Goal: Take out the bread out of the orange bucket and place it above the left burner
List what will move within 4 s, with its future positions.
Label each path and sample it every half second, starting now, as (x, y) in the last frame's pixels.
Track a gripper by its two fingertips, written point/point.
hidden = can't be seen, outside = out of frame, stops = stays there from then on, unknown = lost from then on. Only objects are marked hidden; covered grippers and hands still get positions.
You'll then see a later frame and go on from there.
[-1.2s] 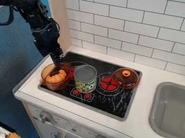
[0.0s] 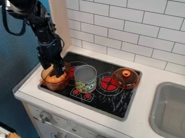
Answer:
toy croissant: (56, 77) (56, 77) (56, 77) (56, 75) (60, 67) (64, 59) (67, 50) (76, 56) (79, 61)
black robot gripper: (46, 69)/(58, 77) (48, 72)/(60, 80) (50, 74)/(62, 81) (53, 73)/(63, 79) (57, 65)/(66, 70) (61, 56)/(70, 62) (64, 48)/(73, 53) (74, 53)/(82, 59) (76, 59)/(85, 65)

